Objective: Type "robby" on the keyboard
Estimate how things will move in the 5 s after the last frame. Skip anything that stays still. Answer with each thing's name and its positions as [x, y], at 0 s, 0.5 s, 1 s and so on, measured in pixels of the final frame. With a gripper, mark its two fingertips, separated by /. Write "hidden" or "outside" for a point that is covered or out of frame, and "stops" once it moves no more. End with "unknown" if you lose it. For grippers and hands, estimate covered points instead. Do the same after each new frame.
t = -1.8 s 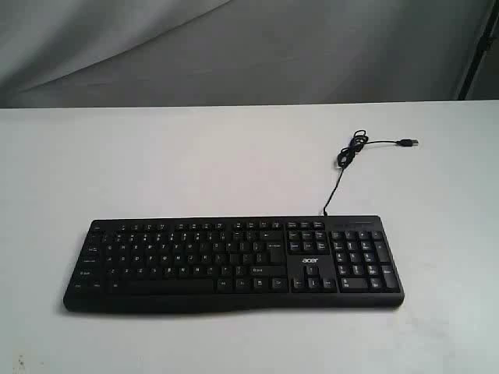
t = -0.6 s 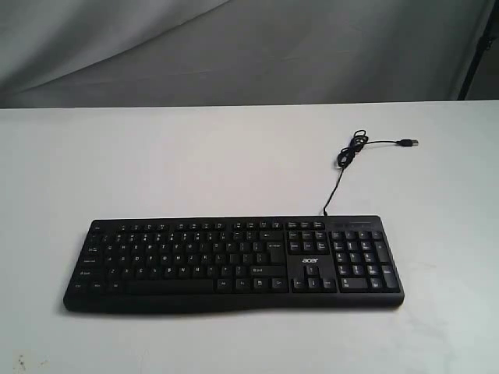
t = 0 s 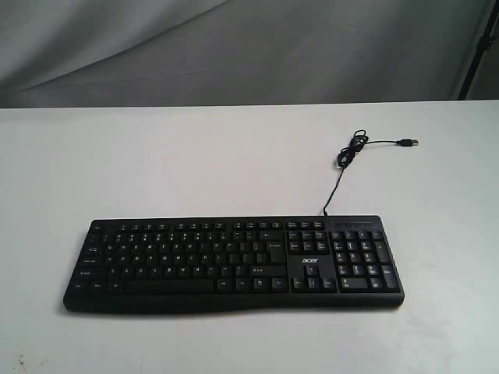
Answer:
robot's right gripper: outside outside outside [289, 90]/[289, 90] [178, 205]/[178, 205] [130, 223]/[130, 223] [140, 237]/[140, 237] [141, 238]/[141, 238] [142, 243]/[142, 243] [140, 245]/[140, 245] [141, 248]/[141, 248]

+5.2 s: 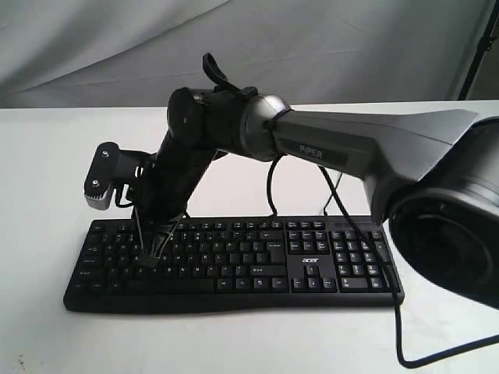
robot's right gripper: [138, 238]/[138, 238] [190, 226]/[190, 226] [204, 229]/[204, 229] [209, 235]/[209, 235] [210, 240]/[210, 240] [211, 241]/[211, 241] [209, 237]/[209, 237] [165, 250]/[165, 250] [158, 263]/[158, 263] stops

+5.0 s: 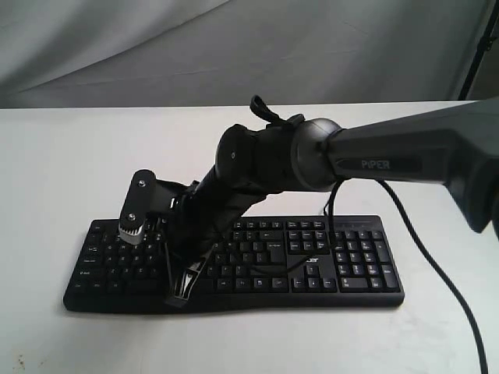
robot's right gripper: [159, 264]/[159, 264] [157, 261]/[157, 261] [157, 257]/[157, 257] [159, 263]/[159, 263] [157, 259]/[157, 259] [165, 222]/[165, 222] [169, 237]/[169, 237] [169, 240]/[169, 240] [169, 240]/[169, 240] [165, 226]/[165, 226] [122, 73]/[122, 73]

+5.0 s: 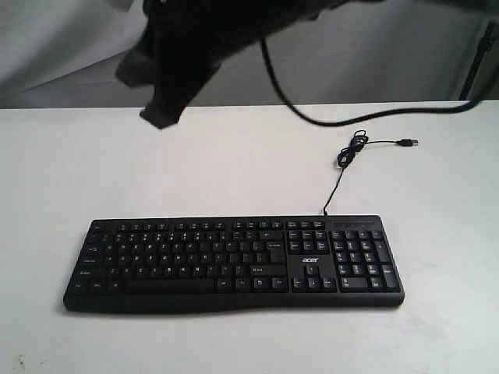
robot's right gripper: [122, 73]/[122, 73] outside outside outside outside outside outside outside outside stops

